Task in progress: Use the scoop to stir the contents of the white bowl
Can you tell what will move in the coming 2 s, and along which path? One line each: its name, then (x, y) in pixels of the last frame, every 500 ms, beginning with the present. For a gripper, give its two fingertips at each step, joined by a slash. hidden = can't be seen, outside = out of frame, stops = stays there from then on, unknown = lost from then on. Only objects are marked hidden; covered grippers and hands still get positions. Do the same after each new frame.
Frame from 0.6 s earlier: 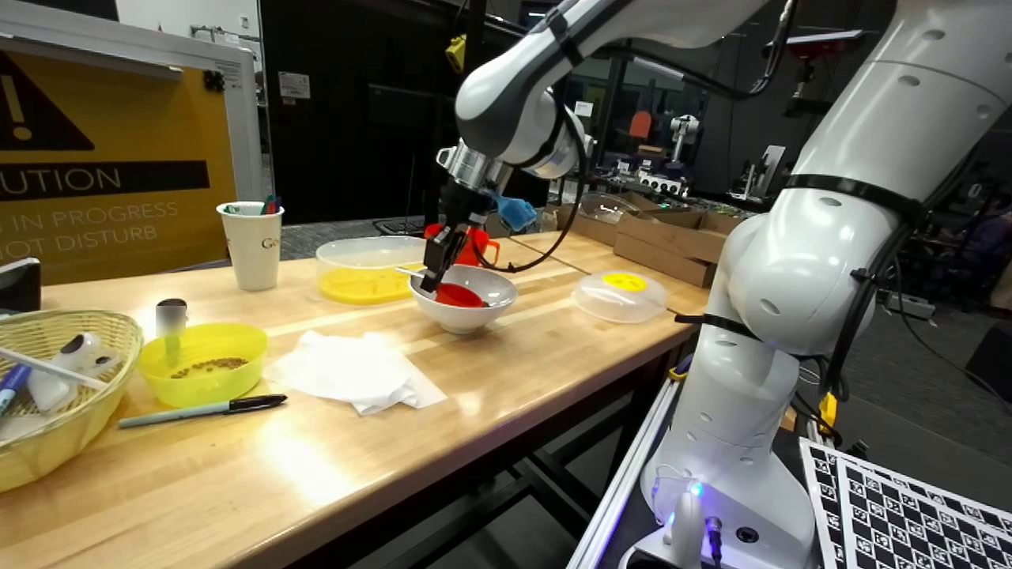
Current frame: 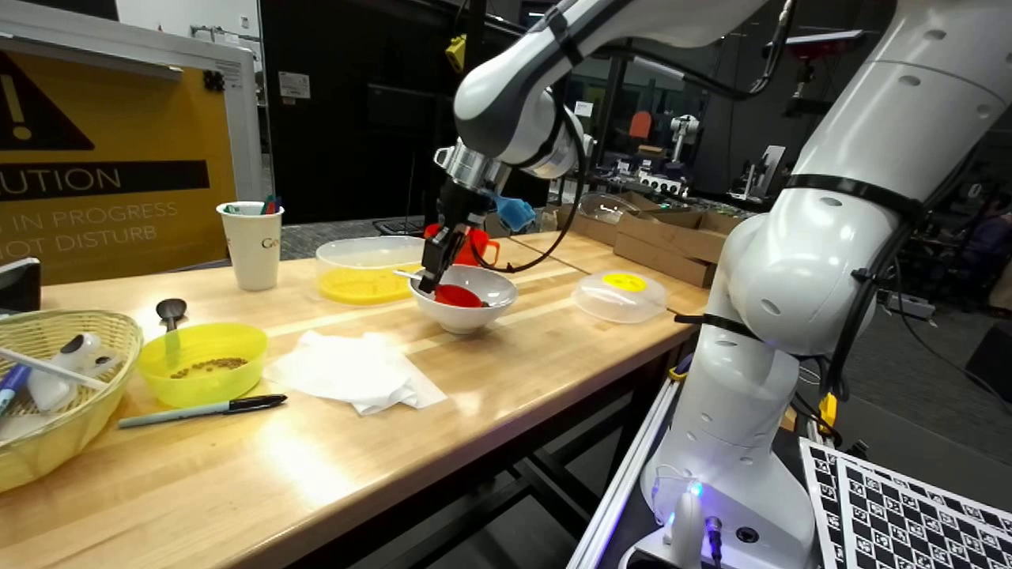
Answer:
gripper: (428, 289)/(424, 291) (434, 283)/(421, 291) (448, 260)/(427, 272) (476, 253)/(447, 265) (476, 247)/(437, 251)

